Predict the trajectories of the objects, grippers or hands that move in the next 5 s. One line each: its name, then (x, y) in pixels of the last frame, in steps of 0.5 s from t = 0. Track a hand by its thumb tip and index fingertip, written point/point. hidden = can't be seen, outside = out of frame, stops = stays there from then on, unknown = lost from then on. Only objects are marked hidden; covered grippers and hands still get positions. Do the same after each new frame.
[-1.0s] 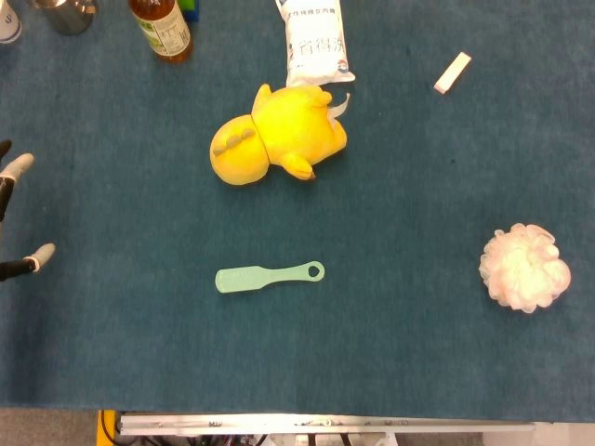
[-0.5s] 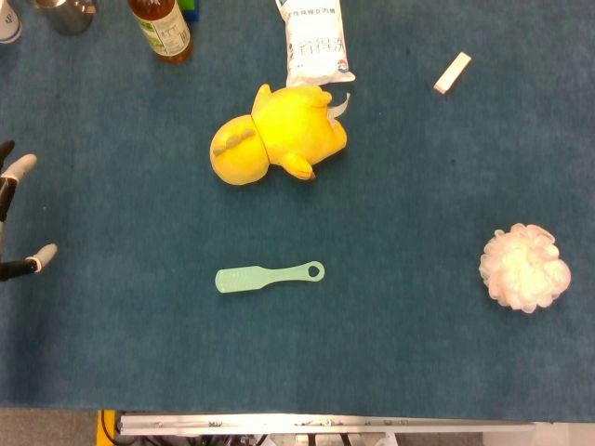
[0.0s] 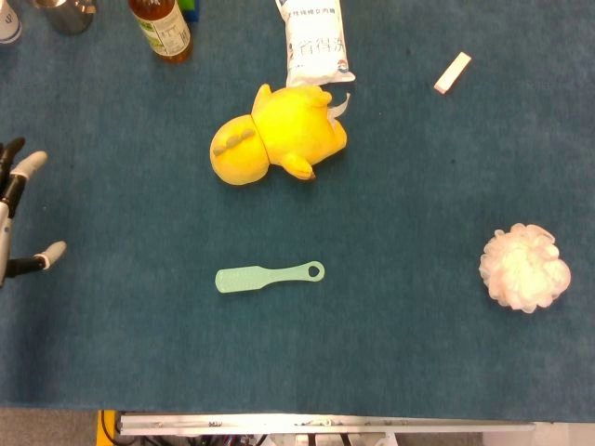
five-fingered robot hand: (64, 244)/(46, 154) (125, 243)/(123, 151) (189, 210)/(183, 129) (225, 169)/(216, 103) (255, 154)/(242, 93) (267, 158)/(252, 95) (273, 163)/(258, 99) (278, 157)/(262, 92) (288, 161)/(272, 93) (284, 165)/(269, 94) (276, 154)/(258, 87)

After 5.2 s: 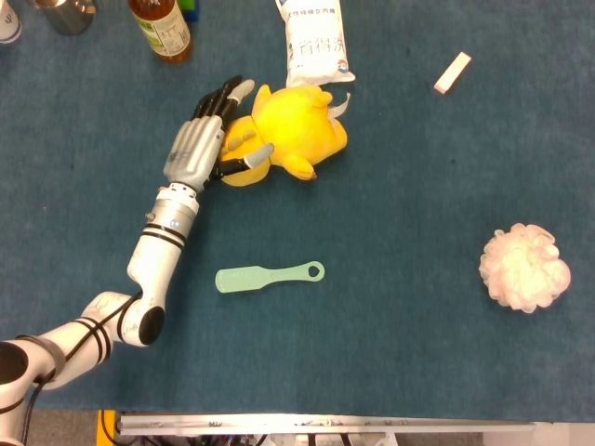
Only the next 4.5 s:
yellow plush toy: (279, 136) (284, 144) (277, 131) (281, 139) (285, 147) (285, 151) (279, 137) stops
five-fingered robot hand: (272, 147)/(253, 82) (284, 169)/(266, 99) (276, 163)/(262, 93) (269, 140)/(247, 77) (281, 161)/(264, 96) (269, 174)/(256, 103) (207, 168)/(188, 92) (128, 185)/(91, 101) (67, 223)/(25, 123) (35, 246)/(0, 144)

